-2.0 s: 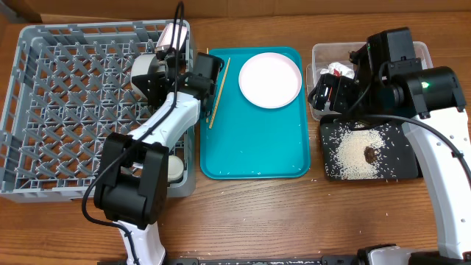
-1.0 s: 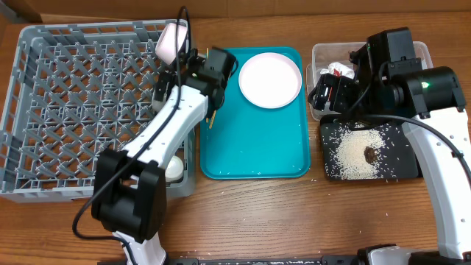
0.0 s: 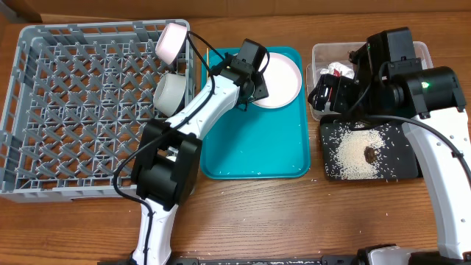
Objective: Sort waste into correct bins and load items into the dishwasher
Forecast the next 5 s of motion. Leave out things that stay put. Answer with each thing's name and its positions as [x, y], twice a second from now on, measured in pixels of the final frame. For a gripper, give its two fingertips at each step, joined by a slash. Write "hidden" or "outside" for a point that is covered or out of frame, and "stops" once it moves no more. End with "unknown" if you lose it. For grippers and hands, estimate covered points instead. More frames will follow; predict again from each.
pink plate: [270, 80] [270, 81] [206, 46] [143, 12] [129, 36] [123, 50] [128, 50] stops
robot's left gripper: [241, 95]/[260, 88] [245, 98]/[248, 97] [218, 90]/[219, 90] [130, 16]/[130, 16] [88, 39]/[88, 39] [104, 53]/[118, 56] [124, 53]/[163, 61] [211, 58]/[249, 69] [215, 83]/[243, 85] [219, 95]/[240, 98] [220, 101]/[231, 102]

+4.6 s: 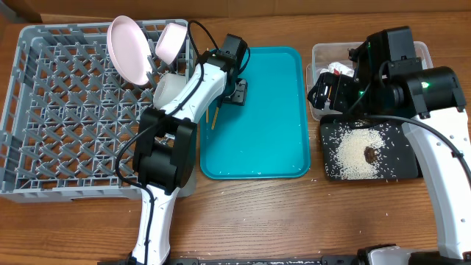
wooden chopstick: [220, 94] [220, 93] [220, 93] hidden [139, 135] [137, 142] stops
robot's left gripper: [219, 96]/[238, 99] [222, 101]/[229, 102] [219, 98]/[219, 98] [139, 99]/[139, 99] [126, 140]/[147, 137] [137, 86]/[162, 82] [208, 56]/[233, 56] [204, 80]/[225, 78] [205, 83]/[226, 82] [206, 88]/[225, 89] [214, 89]/[220, 89]

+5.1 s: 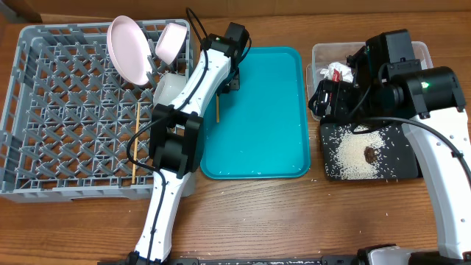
wooden chopstick: [217, 86] [185, 99] [153, 111] [136, 122] [136, 130] [137, 138] stops
robot's left gripper: [217, 89]/[218, 89] [213, 71]/[213, 71] [145, 76]/[146, 76] [129, 116]/[129, 116] [122, 128]/[145, 127] [118, 102]/[150, 98] [116, 105]/[154, 98] stops
robot's right gripper: [310, 106]/[347, 116] [310, 108]/[348, 117] [311, 108]/[348, 118] [311, 110]/[348, 120] [311, 110]/[348, 120] [321, 97]/[362, 106] [398, 138]/[453, 147] [400, 123]/[456, 131] [370, 110]/[412, 116] [347, 146]/[386, 143] [342, 150]/[380, 146]

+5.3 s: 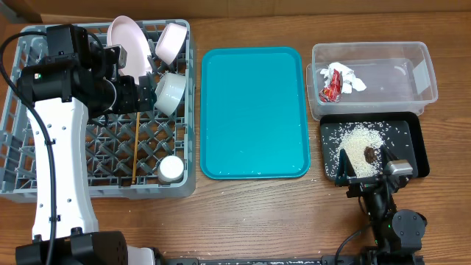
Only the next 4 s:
robot's left gripper: [117, 105]/[155, 98] [110, 95]/[150, 90] [117, 101]/[161, 106] [144, 145]/[183, 154] [147, 152]/[186, 161] stops

